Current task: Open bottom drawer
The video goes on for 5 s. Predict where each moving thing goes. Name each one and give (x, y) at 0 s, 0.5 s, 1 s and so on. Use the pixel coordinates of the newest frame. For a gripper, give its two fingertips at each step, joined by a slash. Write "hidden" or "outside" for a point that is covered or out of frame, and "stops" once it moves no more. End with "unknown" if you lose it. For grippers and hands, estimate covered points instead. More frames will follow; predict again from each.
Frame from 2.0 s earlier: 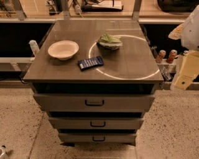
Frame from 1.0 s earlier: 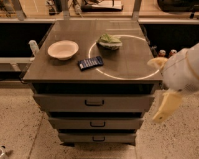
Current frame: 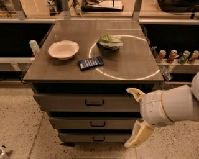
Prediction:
robot gripper with yellow fingers: (127, 90)/(126, 146) (128, 108)/(127, 156) (126, 120)/(125, 158) (123, 124)/(123, 158) (123, 127)/(123, 158) (124, 129)/(123, 158) (125, 133)/(122, 158) (122, 137)/(120, 157) (121, 141)/(120, 153) (120, 144)/(120, 148) (122, 141)/(122, 143)

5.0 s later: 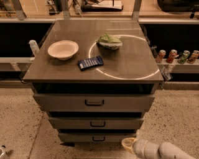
robot gripper with yellow fingers: (122, 141)/(122, 143) (123, 138)/(123, 141) (122, 136)/(122, 138) (122, 135)/(122, 137) (122, 133)/(122, 135) (122, 131)/(122, 133) (122, 128)/(122, 130) (122, 129)/(122, 130) (121, 130)/(121, 132) stops

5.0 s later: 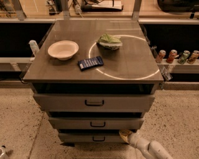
robot gripper with yellow fingers: (120, 130)/(119, 132) (120, 129)/(119, 131) (119, 128)/(119, 130) (119, 129)/(118, 131) (118, 129)/(118, 131) (118, 130)/(117, 132) (117, 131)/(116, 133) (117, 133)/(116, 135) (117, 131)/(116, 133) (117, 129)/(117, 131) (116, 130)/(115, 132)

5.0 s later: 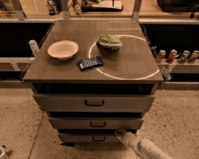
grey drawer with black handle: (97, 137) (97, 137) (97, 138) (97, 139) (97, 139) (97, 139) (97, 139) (97, 140) (97, 142) (97, 144) (97, 146)
robot gripper with yellow fingers: (116, 130)/(115, 132) (115, 132)/(114, 134) (114, 134)/(113, 136) (115, 134)/(114, 136) (116, 132)/(115, 134) (114, 131)/(113, 133) (113, 130)/(113, 133) (114, 133)/(113, 135) (114, 135)/(114, 137) (116, 141)/(115, 143) (117, 147)/(117, 149)

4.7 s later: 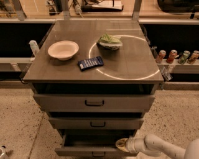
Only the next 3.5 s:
robot gripper with yellow fingers: (116, 143)/(116, 145) (117, 149)/(117, 151) (117, 151)/(117, 153) (122, 151)/(122, 153) (123, 151)/(123, 153) (124, 147)/(124, 158) (127, 143)/(127, 158) (129, 140)/(129, 158)

